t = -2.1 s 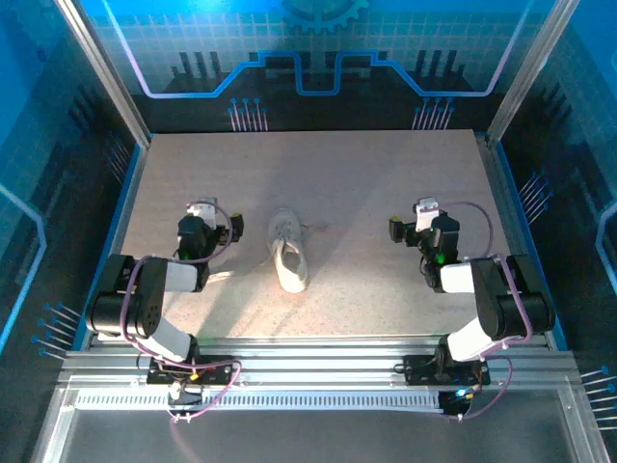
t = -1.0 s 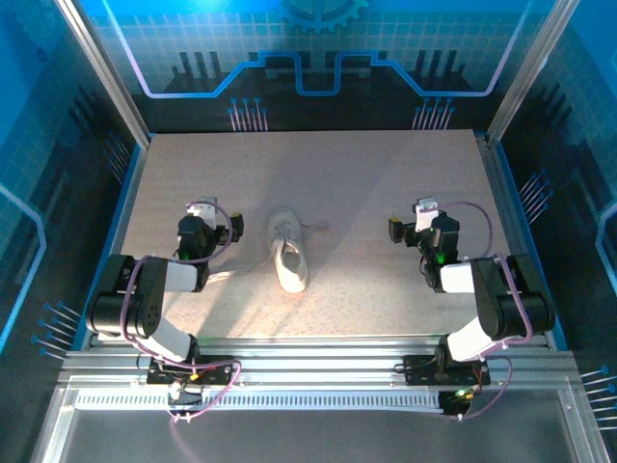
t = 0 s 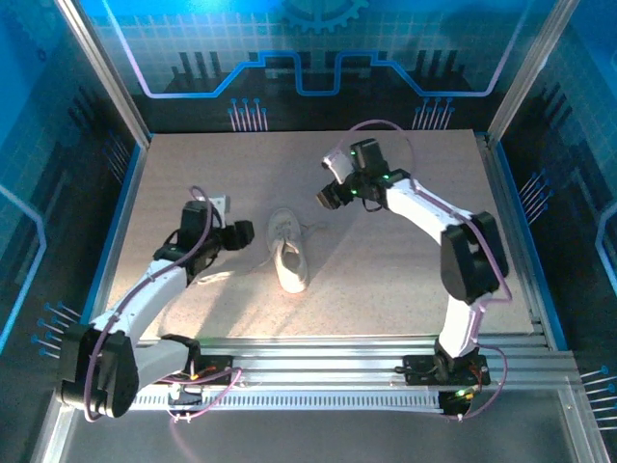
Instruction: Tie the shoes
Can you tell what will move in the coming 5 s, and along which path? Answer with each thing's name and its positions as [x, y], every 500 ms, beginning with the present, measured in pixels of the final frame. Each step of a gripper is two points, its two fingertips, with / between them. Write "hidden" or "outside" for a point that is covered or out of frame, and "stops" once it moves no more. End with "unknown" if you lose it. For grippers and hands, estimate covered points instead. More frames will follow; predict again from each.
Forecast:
white shoelace: [276, 245] [276, 245] [276, 246] [282, 238] [287, 231] [290, 228] stops
robot's left gripper: [227, 228]/[248, 226] [225, 273]/[242, 259] [230, 283]/[245, 267] [235, 258]/[235, 258] [268, 197]/[268, 197] [304, 203]/[304, 203] [299, 210]/[299, 210] [300, 213]/[300, 213] [304, 218]/[304, 219] [291, 214]/[300, 223] [290, 208]/[302, 221]
robot's right gripper: [322, 195]/[338, 180] [320, 220]/[339, 219] [318, 225]/[332, 226] [331, 221]/[331, 221] [308, 178]/[308, 178] [301, 174]/[301, 174] [301, 186]/[301, 186] [298, 190]/[298, 190] [300, 184]/[300, 184] stops

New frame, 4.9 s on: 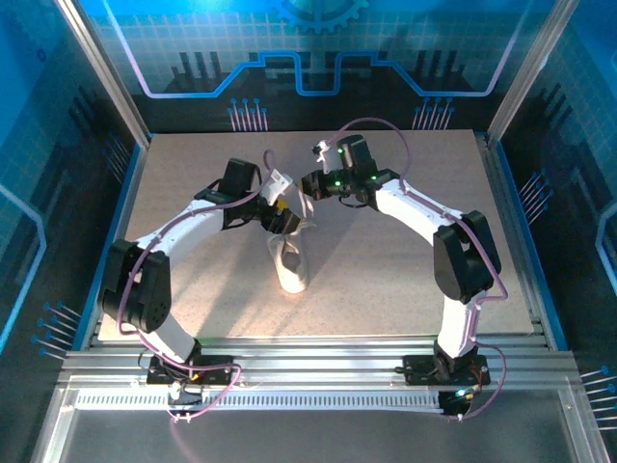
robot's left gripper: [287, 208]/[300, 221] [296, 219]/[305, 225] [299, 222]/[303, 225] [299, 223]/[299, 224] [293, 218]/[294, 218] [292, 221]/[292, 221] [292, 219]/[292, 219] [293, 218]/[293, 218] [293, 218]/[293, 218] [285, 216]/[293, 216] [263, 208]/[275, 212]
robot's right gripper: [301, 186]/[301, 186] [300, 185]/[300, 185] [302, 184]/[302, 184] [308, 194]/[320, 192] [318, 220]/[331, 215] [294, 243]/[308, 225] [290, 237]/[304, 218] [288, 229]/[303, 213] [286, 226]/[293, 218] [286, 224]/[286, 224] [284, 227]/[284, 227]

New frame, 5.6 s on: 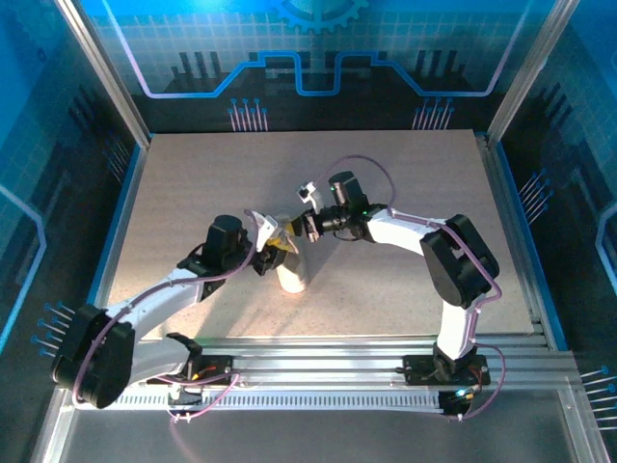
white shoelace: [289, 234] [291, 235] [294, 235] [293, 235] [293, 235] [293, 234] [292, 231] [293, 230] [297, 234] [302, 239] [302, 240]
robot's left gripper: [279, 240]/[287, 248] [280, 226]/[290, 237] [292, 230]/[292, 230] [290, 236]/[290, 236] [291, 238]/[291, 238] [292, 238]/[292, 238] [275, 247]/[275, 247] [257, 255]/[257, 255] [325, 263]/[331, 267] [287, 224]/[303, 231] [257, 223]/[270, 239]
robot's right gripper: [288, 228]/[288, 228] [289, 230]/[289, 230] [291, 226]/[291, 226] [311, 220]/[316, 215] [304, 236]/[310, 224] [307, 234]/[307, 234] [317, 211]/[317, 211] [325, 208]/[325, 208] [277, 199]/[277, 198] [298, 207]/[307, 198] [312, 249]/[319, 234]

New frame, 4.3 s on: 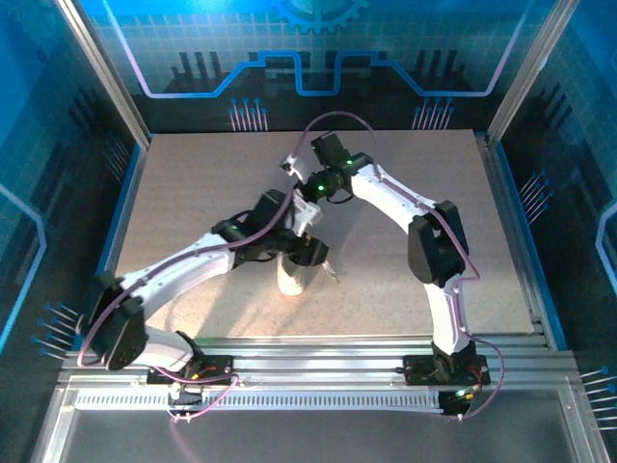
robot's left gripper: [313, 244]/[327, 252] [268, 225]/[284, 238] [263, 233]/[271, 248] [282, 235]/[283, 236] [267, 229]/[267, 229] [246, 242]/[246, 242] [241, 251]/[241, 251] [255, 237]/[255, 237] [277, 228]/[277, 228] [288, 227]/[288, 228] [287, 225]/[287, 225]
robot's right gripper: [281, 207]/[288, 199] [313, 234]/[322, 221] [310, 255]/[317, 241] [316, 245]/[316, 245] [340, 225]/[340, 225] [351, 240]/[351, 240] [362, 254]/[362, 254] [353, 246]/[361, 238] [315, 242]/[325, 234] [341, 241]/[356, 240] [342, 243]/[354, 243]

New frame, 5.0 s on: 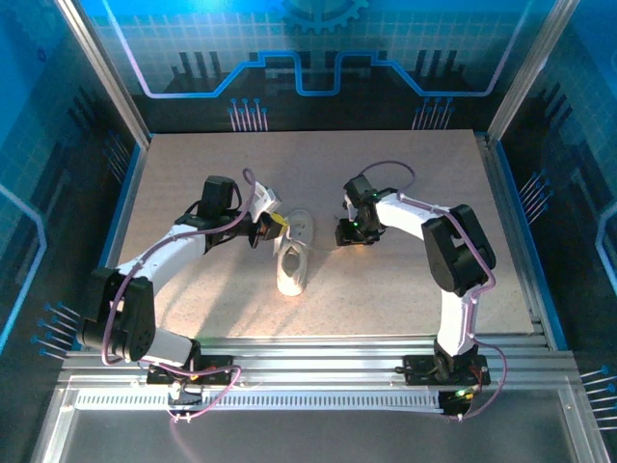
white shoelace: [299, 241] [295, 235] [281, 225] [280, 230] [279, 234] stops
robot's left gripper: [287, 225]/[287, 225] [287, 228]/[287, 228] [287, 237]/[287, 237] [286, 231]/[286, 231] [289, 220]/[289, 220] [288, 218]/[288, 219] [277, 211]/[282, 217] [277, 207]/[282, 215] [283, 217]/[287, 222] [282, 217]/[284, 221] [291, 213]/[291, 213]
robot's right gripper: [341, 243]/[354, 243] [338, 213]/[338, 213] [241, 198]/[249, 192] [302, 184]/[314, 179] [287, 239]/[299, 226] [279, 232]/[283, 227] [280, 231]/[280, 231] [281, 233]/[281, 233] [281, 234]/[281, 234] [282, 234]/[282, 234] [290, 234]/[299, 223]

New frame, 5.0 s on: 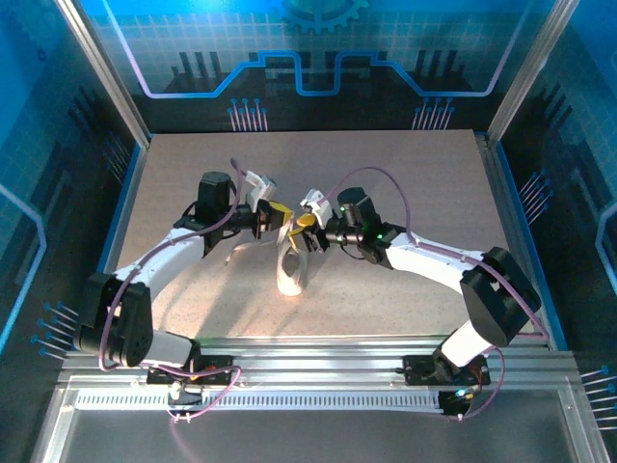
white shoelace: [279, 237] [278, 237] [278, 237] [278, 237] [278, 237] [277, 233] [281, 230] [292, 237] [297, 242] stops
robot's left gripper: [291, 213]/[291, 213] [291, 213]/[291, 213] [287, 209]/[291, 214] [243, 210]/[255, 223] [233, 249]/[245, 258] [236, 255]/[236, 255] [258, 229]/[258, 229] [294, 262]/[294, 262] [315, 262]/[331, 269] [265, 222]/[282, 230] [266, 224]/[277, 225]
robot's right gripper: [290, 234]/[299, 223] [283, 229]/[291, 220] [283, 224]/[283, 224] [285, 225]/[285, 225] [284, 226]/[284, 226] [283, 225]/[283, 225] [285, 222]/[285, 222] [289, 218]/[289, 218] [293, 219]/[293, 219] [286, 222]/[286, 222] [280, 230]/[280, 230]

